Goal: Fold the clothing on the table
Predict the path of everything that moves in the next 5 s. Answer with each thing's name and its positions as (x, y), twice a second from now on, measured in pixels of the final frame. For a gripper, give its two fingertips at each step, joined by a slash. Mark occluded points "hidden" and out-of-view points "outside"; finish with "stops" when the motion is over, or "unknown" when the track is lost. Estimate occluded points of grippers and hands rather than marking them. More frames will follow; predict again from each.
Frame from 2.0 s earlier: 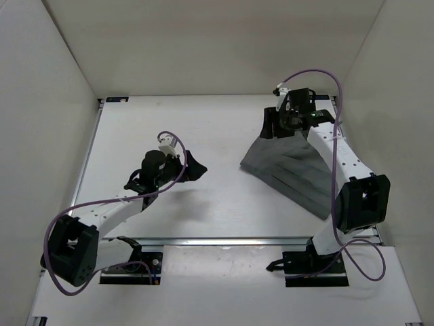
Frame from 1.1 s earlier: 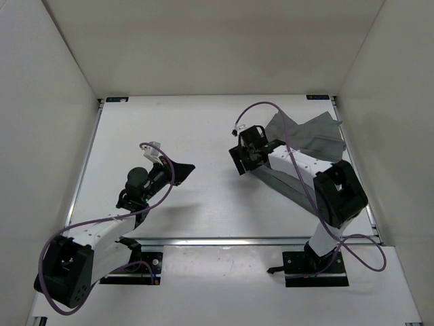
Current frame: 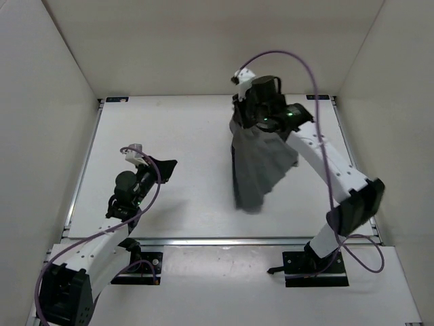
grey pleated skirt: (259, 156) (238, 152) (254, 189) (254, 189) (254, 189) (254, 188) (250, 177) (239, 146) (235, 133) (232, 120) (226, 123)
robot's left gripper: (175, 159)/(177, 159) (177, 155)/(179, 155) (200, 147)/(207, 146) (220, 162)/(228, 160) (224, 162)/(233, 159) (231, 160)/(233, 158) (232, 149)/(233, 148) (195, 99)/(196, 99) (183, 109)/(184, 109) (180, 88)/(180, 88) (182, 147)/(183, 147)
robot's right gripper: (236, 118)/(236, 118) (292, 123)/(292, 123) (280, 156)/(280, 156) (278, 158)/(278, 158) (278, 158)/(278, 158) (277, 159)/(277, 159) (275, 156)/(275, 156) (291, 124)/(291, 124) (281, 117)/(282, 117) (275, 86)/(275, 86) (271, 155)/(271, 155)

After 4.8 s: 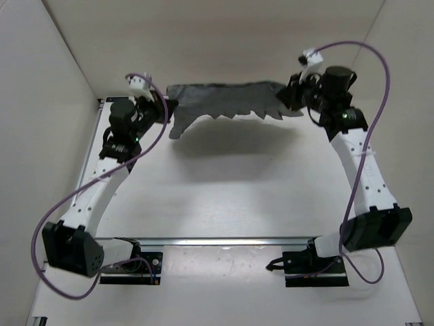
grey pleated skirt: (228, 102) (225, 144) (224, 170) (228, 161) (228, 156) (227, 154) (228, 154) (228, 154) (228, 154) (230, 154) (233, 153)
robot's left gripper: (177, 98)/(178, 98) (180, 178)/(180, 178) (178, 176)/(179, 176) (184, 152)/(184, 152) (182, 149)/(185, 148) (174, 132)/(183, 129) (180, 154)/(189, 151) (179, 163)/(187, 161) (171, 168)/(179, 164) (166, 171)/(174, 167) (166, 165)/(171, 163)
robot's right gripper: (278, 96)/(278, 96) (268, 181)/(268, 181) (268, 179)/(269, 179) (265, 148)/(265, 148) (260, 138)/(265, 138) (278, 136)/(290, 139) (281, 144)/(291, 147) (283, 149)/(292, 153) (281, 145)/(284, 146) (288, 146)/(288, 146) (295, 143)/(295, 143)

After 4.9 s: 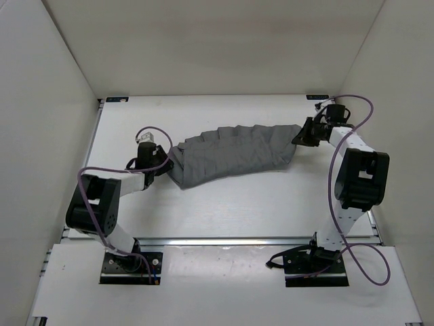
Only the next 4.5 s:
grey pleated skirt: (233, 153) (234, 154) (234, 156) (233, 157) (229, 161) (225, 163) (225, 162) (226, 161) stops
robot's left gripper: (165, 167)/(172, 163) (176, 162)/(176, 162) (197, 165)/(197, 165) (194, 164)/(194, 164) (194, 164)/(194, 164) (193, 165)/(193, 165) (190, 167)/(191, 167) (174, 156)/(177, 154) (170, 156)/(173, 154) (181, 164)/(198, 158)
robot's right gripper: (293, 142)/(293, 142) (308, 141)/(308, 141) (305, 121)/(305, 121) (229, 142)/(229, 142) (208, 166)/(208, 166) (198, 174)/(198, 174) (197, 172)/(197, 172) (197, 168)/(198, 167) (193, 158)/(202, 154) (241, 161)/(251, 159)

